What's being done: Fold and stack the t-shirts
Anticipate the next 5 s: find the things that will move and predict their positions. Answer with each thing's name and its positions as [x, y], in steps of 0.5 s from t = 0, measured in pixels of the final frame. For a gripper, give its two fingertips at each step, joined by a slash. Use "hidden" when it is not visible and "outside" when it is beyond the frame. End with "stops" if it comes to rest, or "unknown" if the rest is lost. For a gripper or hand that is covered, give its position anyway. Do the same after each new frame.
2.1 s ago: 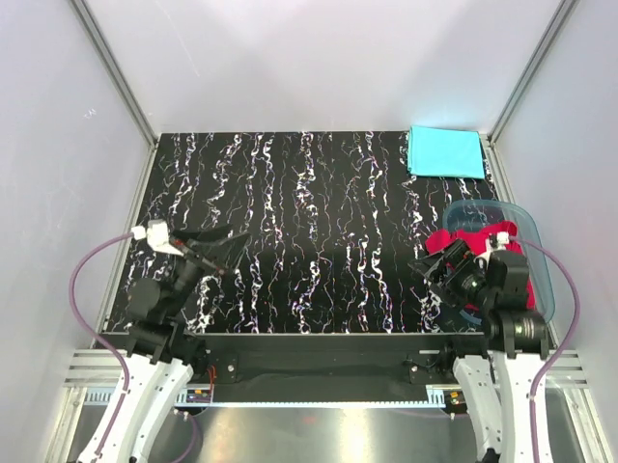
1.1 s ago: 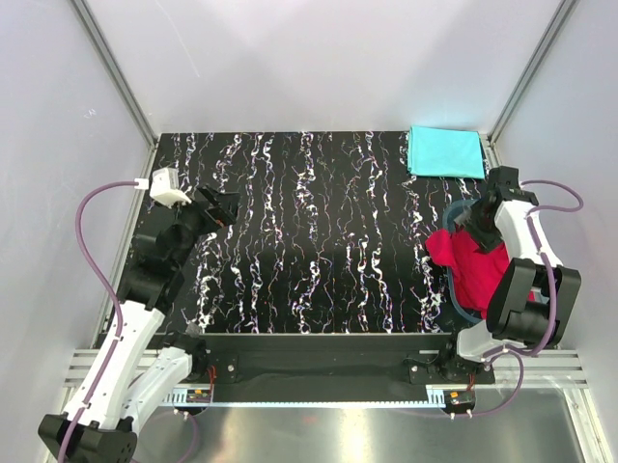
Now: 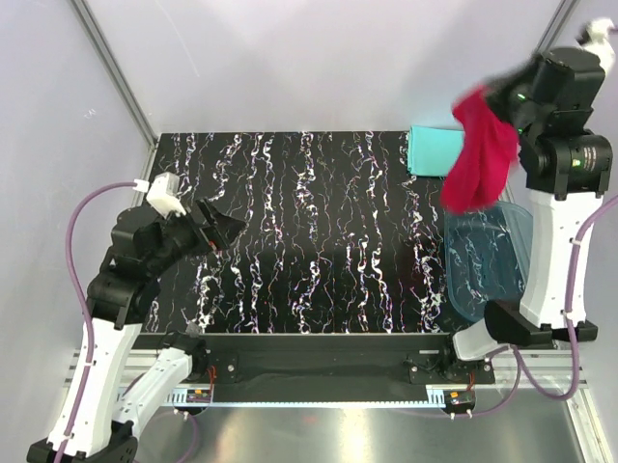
red t-shirt: [480, 152] [376, 212] [291, 260] [291, 260] [291, 260] [293, 257] [320, 249] [336, 246] [290, 254] stops
robot's left gripper: [215, 227]/[243, 221] [206, 249]/[230, 240] [246, 268]/[269, 255] [228, 276]/[245, 262] [221, 312]/[237, 294] [233, 300]/[233, 300] [229, 226]/[229, 226] [224, 194]/[224, 194] [197, 242]/[215, 229] [219, 316]/[227, 306] [222, 323]/[232, 313]
robot's right gripper: [490, 82]/[490, 82] [350, 220]/[362, 223] [344, 271]/[362, 272] [348, 249]/[368, 253] [338, 250]/[357, 253] [345, 258]/[348, 259] [384, 228]/[384, 228] [391, 189]/[391, 189] [339, 220]/[358, 220] [380, 297]/[391, 301] [377, 292]/[387, 296]

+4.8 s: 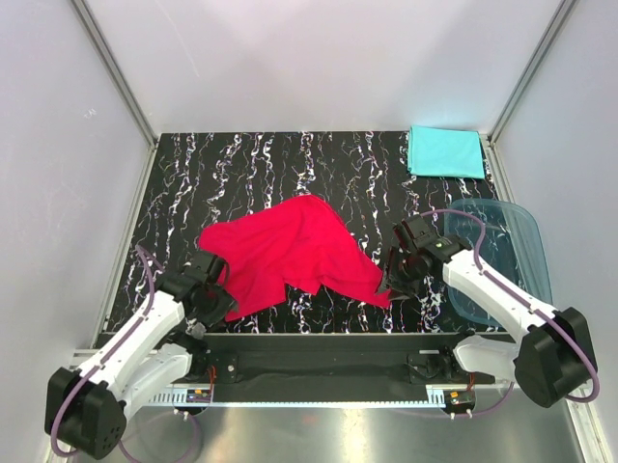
red t-shirt: [287, 254] [287, 254] [287, 254] [290, 252] [293, 251] [296, 248] [287, 239] [274, 231] [260, 251] [272, 258] [287, 232]
robot's left gripper: [223, 323]/[234, 311] [224, 319]/[232, 310] [225, 318]/[228, 315] [228, 296]/[228, 296] [228, 278]/[228, 278] [225, 261]/[225, 261] [188, 185]/[188, 185] [158, 141]/[158, 141] [52, 141]/[52, 141] [185, 102]/[185, 102] [232, 127]/[232, 127]
robot's right gripper: [377, 293]/[388, 297] [377, 291]/[387, 295] [377, 292]/[389, 297] [388, 303]/[399, 310] [387, 303]/[395, 309] [380, 300]/[380, 300] [417, 250]/[417, 250] [443, 200]/[443, 200] [498, 168]/[498, 168] [386, 154]/[386, 154] [391, 165]/[391, 165]

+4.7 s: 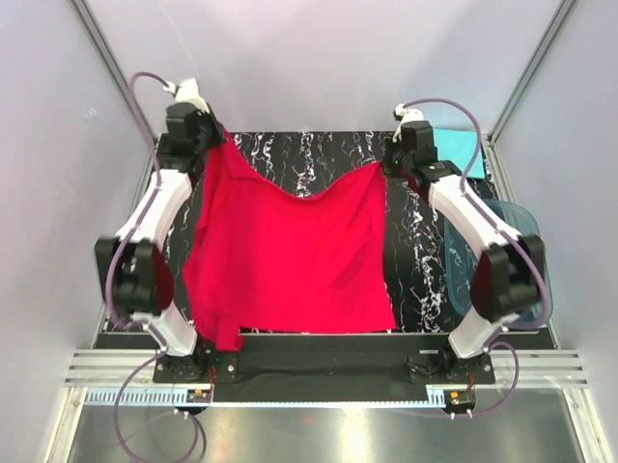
red t-shirt: [284, 253] [290, 213] [292, 200] [291, 205] [291, 207] [291, 207] [291, 207] [290, 207] [290, 207] [285, 206] [285, 205]
robot's left gripper: [219, 125]/[219, 125] [235, 118]/[235, 118] [230, 123]/[230, 123] [217, 139]/[217, 139] [225, 163]/[225, 163] [204, 172]/[218, 163] [202, 160]/[218, 153] [209, 156]/[220, 149] [216, 161]/[216, 161] [202, 164]/[205, 161] [185, 171]/[196, 163]
robot's right gripper: [384, 164]/[384, 164] [397, 155]/[397, 155] [393, 152]/[393, 152] [395, 169]/[395, 169] [400, 179]/[400, 179] [387, 182]/[405, 187] [382, 175]/[399, 181] [384, 176]/[400, 181] [392, 178]/[396, 179] [390, 172]/[397, 174] [392, 184]/[413, 191]

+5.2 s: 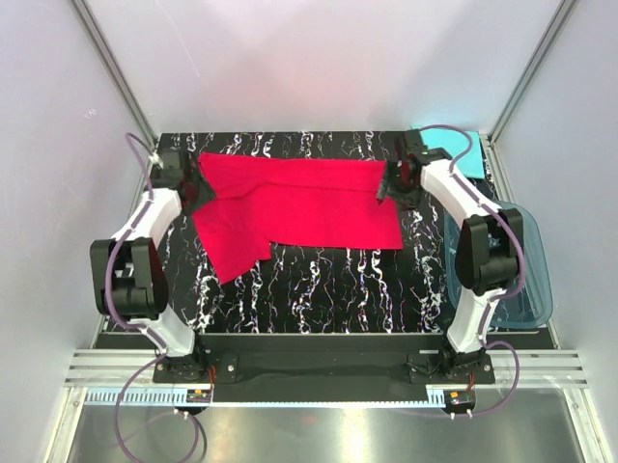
red t-shirt: [285, 205] [290, 219] [294, 238] [294, 248] stops
robot's left gripper: [199, 207]/[212, 198] [222, 252]/[237, 241] [221, 296]/[235, 281] [213, 252]/[229, 239] [226, 228]/[237, 220] [209, 201]/[217, 195] [239, 218]/[250, 216] [244, 227]/[253, 227] [245, 217]/[245, 217] [239, 209]/[239, 209] [240, 206]/[241, 206]
robot's right gripper: [380, 204]/[400, 209] [359, 231]/[380, 233] [378, 268]/[401, 273] [351, 222]/[373, 229] [357, 212]/[373, 217] [373, 229]/[380, 231] [334, 216]/[345, 222] [301, 221]/[314, 227] [276, 219]/[282, 223] [264, 224]/[267, 227] [252, 216]/[256, 219]

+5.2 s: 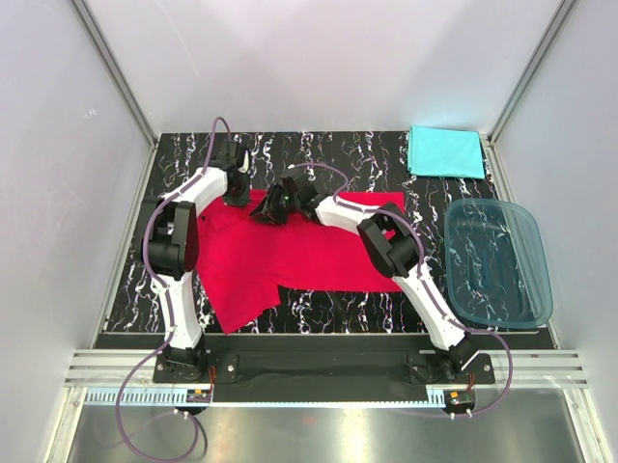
robot's left gripper: [241, 206]/[241, 206] [242, 207]/[243, 207] [238, 209]/[245, 209] [200, 217]/[206, 214] [212, 228]/[217, 225] [213, 228]/[218, 225] [214, 225]/[219, 222] [212, 222]/[216, 219] [212, 225]/[216, 222] [213, 224]/[214, 224] [212, 218]/[212, 218]

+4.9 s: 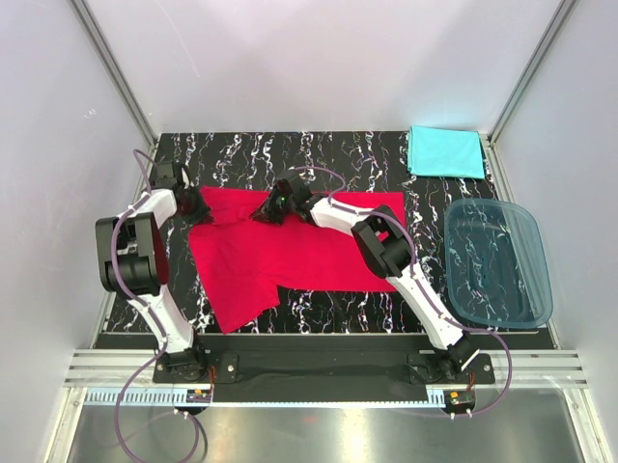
red t-shirt: [293, 248] [293, 248] [293, 248] [293, 249] [292, 249] [291, 250] [288, 248] [283, 242] [281, 239] [283, 236] [286, 232]
robot's left gripper: [212, 219]/[212, 219] [211, 218]/[211, 218] [210, 223]/[210, 223] [211, 237]/[211, 237] [212, 249]/[212, 249] [208, 236]/[213, 232] [222, 215]/[226, 211] [212, 198]/[216, 194] [211, 200]/[216, 197] [211, 197]/[215, 194] [190, 189]/[198, 182]
robot's right gripper: [253, 219]/[253, 219] [256, 225]/[256, 225] [257, 229]/[257, 229] [261, 239]/[261, 239] [263, 240]/[263, 240] [268, 248]/[276, 252] [344, 212]/[355, 215] [383, 209]/[393, 212] [381, 195]/[384, 196] [383, 192]/[386, 193] [379, 170]/[396, 173]

